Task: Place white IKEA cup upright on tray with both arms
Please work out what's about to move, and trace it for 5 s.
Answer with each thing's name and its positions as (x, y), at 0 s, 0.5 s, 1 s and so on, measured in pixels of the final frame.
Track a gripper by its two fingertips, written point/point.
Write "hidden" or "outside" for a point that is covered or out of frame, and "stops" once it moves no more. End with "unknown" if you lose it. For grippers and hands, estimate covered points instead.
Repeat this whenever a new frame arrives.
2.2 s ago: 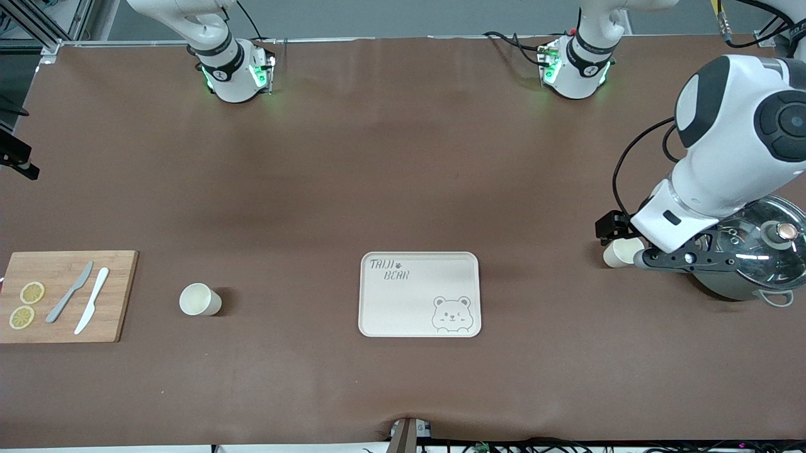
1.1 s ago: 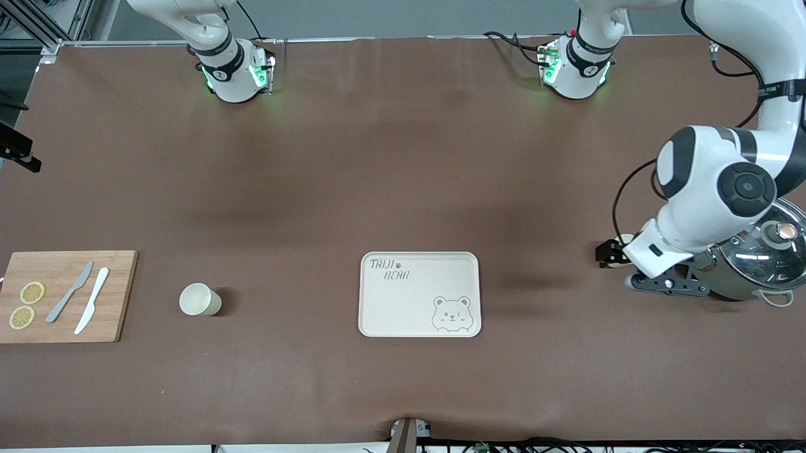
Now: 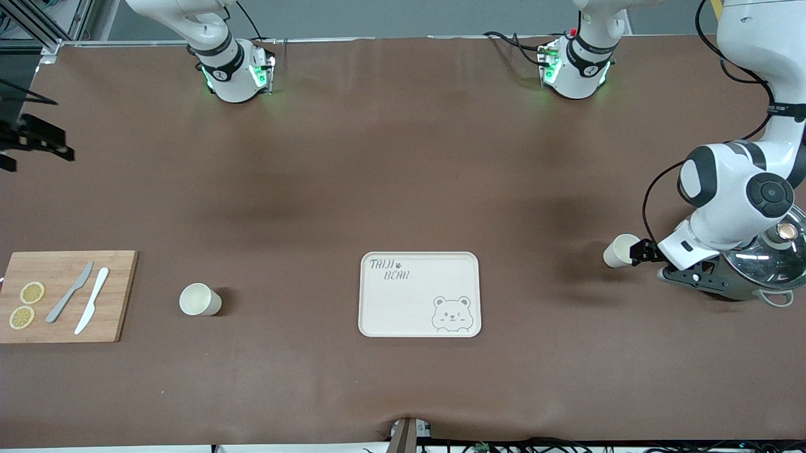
white cup: (622, 252) (622, 252) (622, 252) (622, 252) (622, 252) (622, 252) (606, 257) (559, 269) (523, 275) (507, 279) (495, 283)
robot's left gripper: (634, 264)/(673, 272) (636, 258)/(673, 265) (631, 255)/(666, 262) (626, 251)/(661, 258) (617, 251)/(651, 258) (626, 254)/(640, 258) (623, 263)/(624, 263) (568, 273)/(570, 273) (526, 275)/(527, 275) (505, 281)/(506, 281) (508, 282)/(509, 282)
robot's right gripper: (21, 168)/(74, 158) (61, 205)/(112, 193) (95, 247)/(141, 236) (113, 268)/(150, 261) (136, 278)/(172, 271) (139, 285)/(176, 278) (105, 296)/(143, 293) (132, 305)/(168, 302) (143, 309)/(178, 306) (153, 309)/(188, 305) (158, 306)/(193, 303)

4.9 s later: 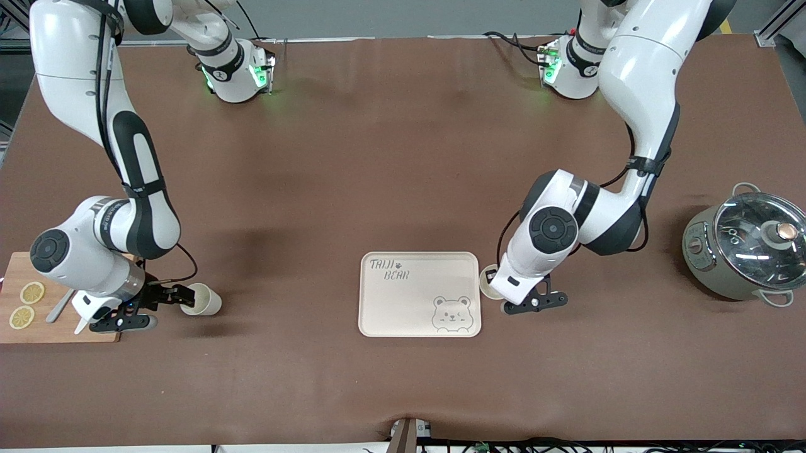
white cup: (495, 282) (496, 285) (495, 289) (466, 294) (459, 292) stops
white cup: (200, 299) (200, 299) (200, 299) (200, 299) (204, 299) (231, 297) (258, 295) (315, 284) (361, 277) (390, 276) (395, 279)
robot's left gripper: (506, 281)/(507, 281) (511, 284)/(512, 284) (508, 288)/(509, 288) (476, 292)/(477, 292) (468, 291)/(469, 290) (466, 290)/(468, 289) (465, 289)/(466, 289) (460, 296)/(481, 289) (494, 305)/(530, 293) (552, 312)/(591, 304) (632, 303)/(674, 302)
robot's right gripper: (157, 307)/(191, 304) (165, 302)/(199, 298) (168, 301)/(201, 297) (172, 301)/(200, 298) (186, 301)/(193, 300) (188, 303)/(189, 303) (218, 300)/(220, 300) (311, 278)/(312, 278) (360, 275)/(361, 276) (381, 272)/(382, 273) (386, 274)/(387, 274)

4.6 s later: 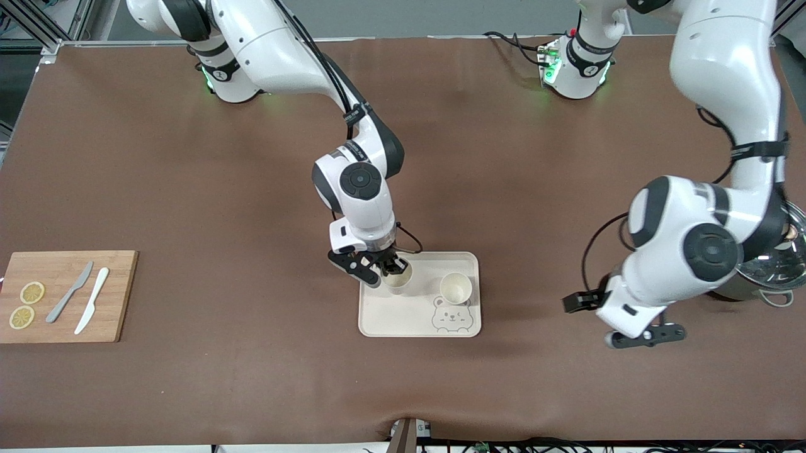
white cup: (397, 276) (394, 280) (391, 285) (388, 290) stops
robot's left gripper: (570, 309)/(611, 303) (654, 299)/(696, 300) (660, 284)/(701, 287) (648, 278)/(688, 277) (624, 245)/(670, 246) (609, 222)/(657, 224) (617, 222)/(666, 229) (619, 219)/(669, 226) (620, 214)/(670, 221) (630, 214)/(681, 220) (658, 223)/(708, 226)
robot's right gripper: (385, 271)/(387, 272) (382, 276)/(383, 276) (376, 285)/(377, 286) (378, 285)/(380, 286) (367, 281)/(387, 293) (335, 259)/(369, 276) (208, 176)/(253, 190) (87, 158)/(135, 165) (42, 168)/(89, 172) (40, 168)/(88, 171) (48, 177)/(94, 180)

